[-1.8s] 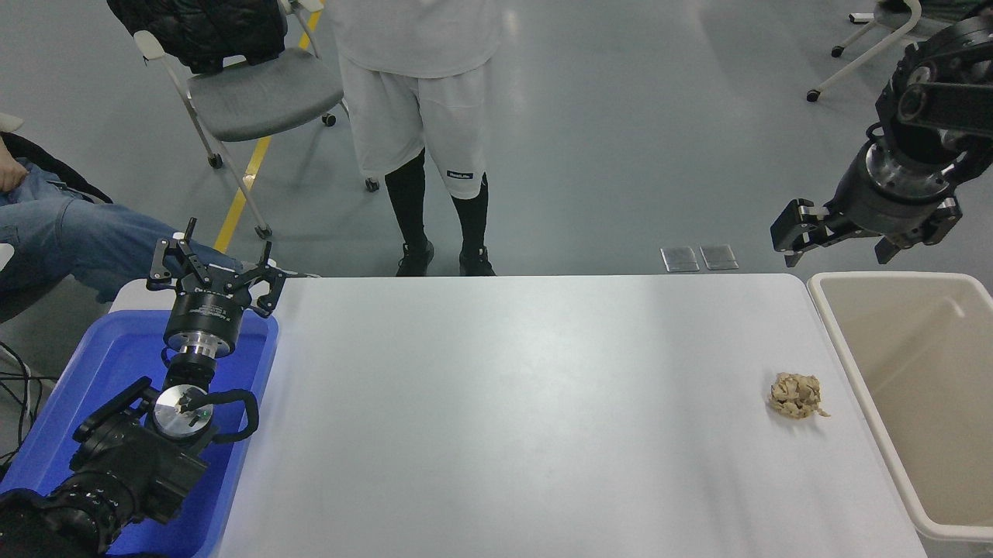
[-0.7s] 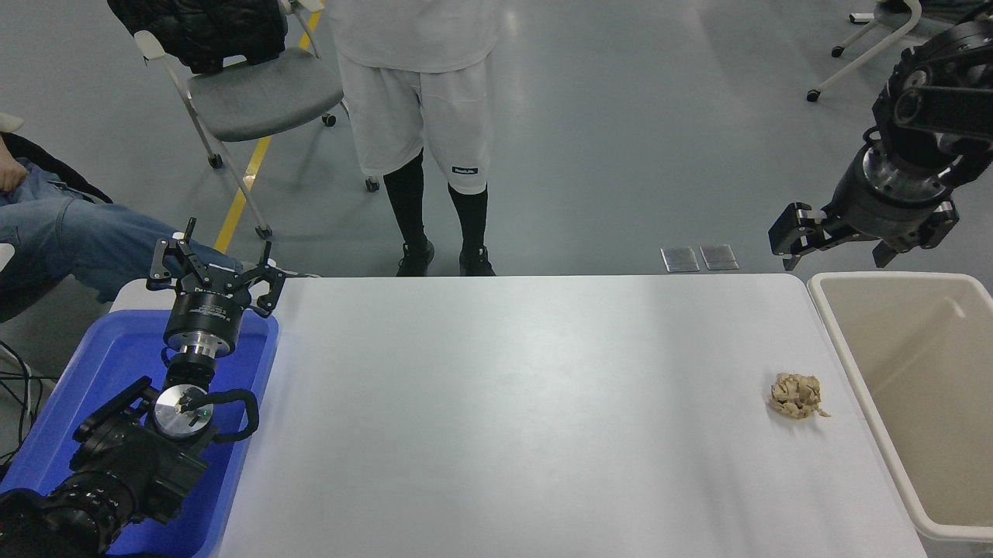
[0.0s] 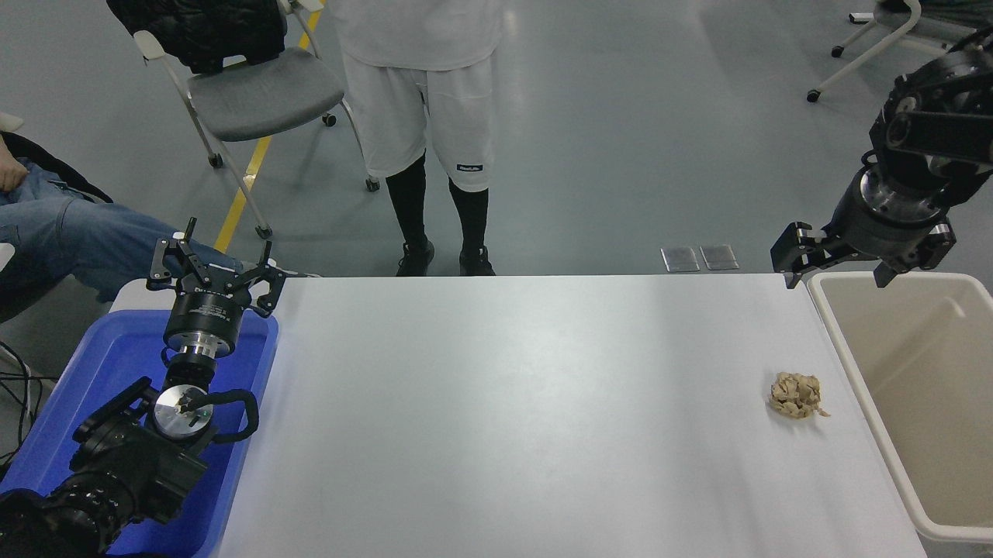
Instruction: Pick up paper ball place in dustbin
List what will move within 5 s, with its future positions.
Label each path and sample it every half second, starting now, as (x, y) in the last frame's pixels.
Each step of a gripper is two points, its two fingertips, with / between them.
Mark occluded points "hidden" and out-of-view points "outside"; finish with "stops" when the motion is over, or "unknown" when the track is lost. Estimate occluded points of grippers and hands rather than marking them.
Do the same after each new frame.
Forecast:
crumpled brown paper ball: (796, 395) (796, 395) (796, 395) (796, 395) (796, 395) (796, 395) (796, 395) (793, 397) (782, 401) (797, 390) (811, 369)
robot's right gripper: (798, 287)/(881, 287) (813, 336)/(894, 338) (801, 347)/(875, 358) (802, 355)/(869, 378) (794, 361)/(857, 385) (771, 373)/(830, 398) (769, 380)/(824, 404) (794, 394)/(799, 396) (779, 408)/(779, 408) (797, 383)/(797, 383) (813, 367)/(813, 367)

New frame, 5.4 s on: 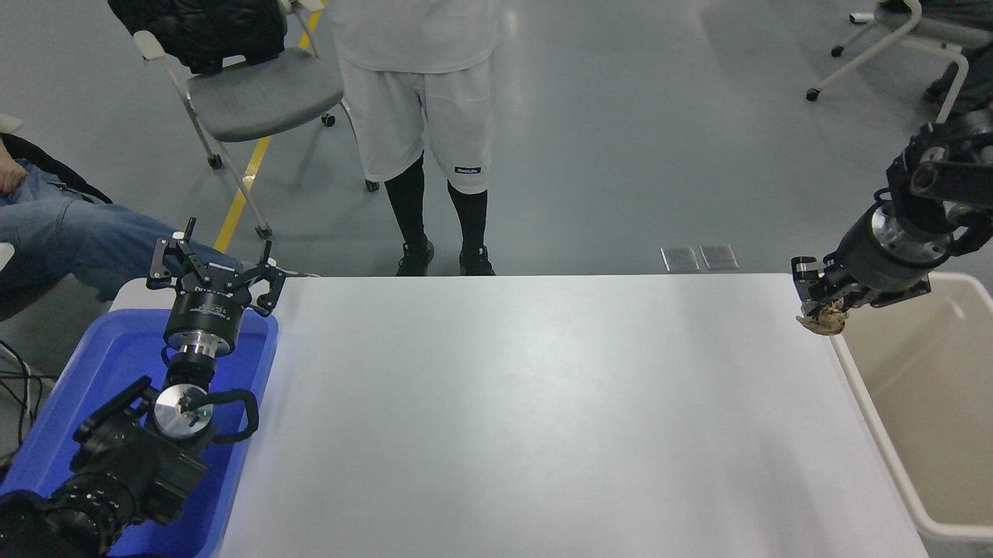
crumpled brown paper ball: (822, 316) (847, 234) (891, 176) (991, 192) hidden hidden (990, 370) hidden hidden hidden hidden
robot's right gripper: (824, 309)/(824, 309) (853, 202)/(853, 202) (894, 162)/(894, 162) outside outside outside outside (991, 397)/(991, 398) (991, 355)/outside (977, 307)/outside (917, 258)/(991, 288)

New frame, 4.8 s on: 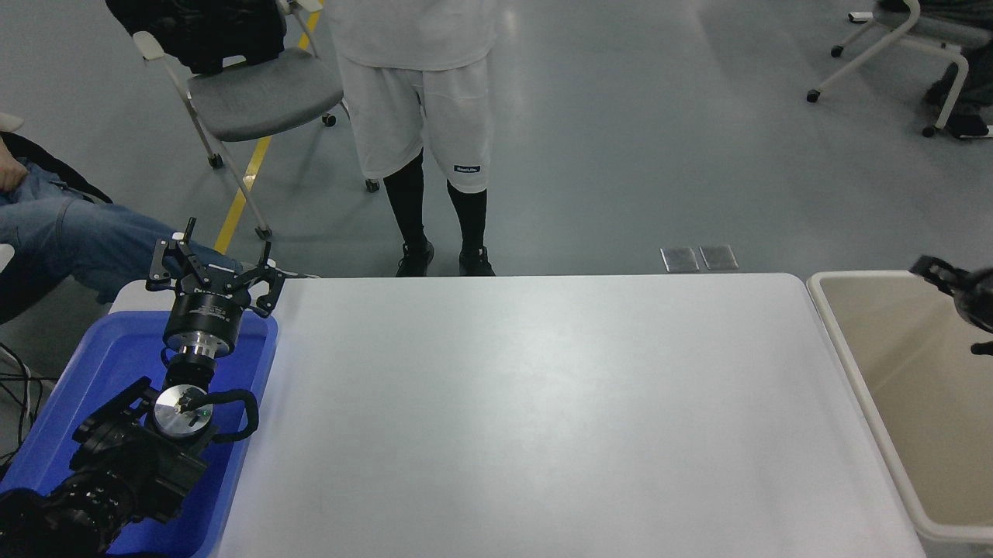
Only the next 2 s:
robot's right gripper: (942, 277)/outside (887, 260)/(962, 285) (850, 252)/(900, 298) (800, 228)/(803, 289) (790, 212)/(751, 263)

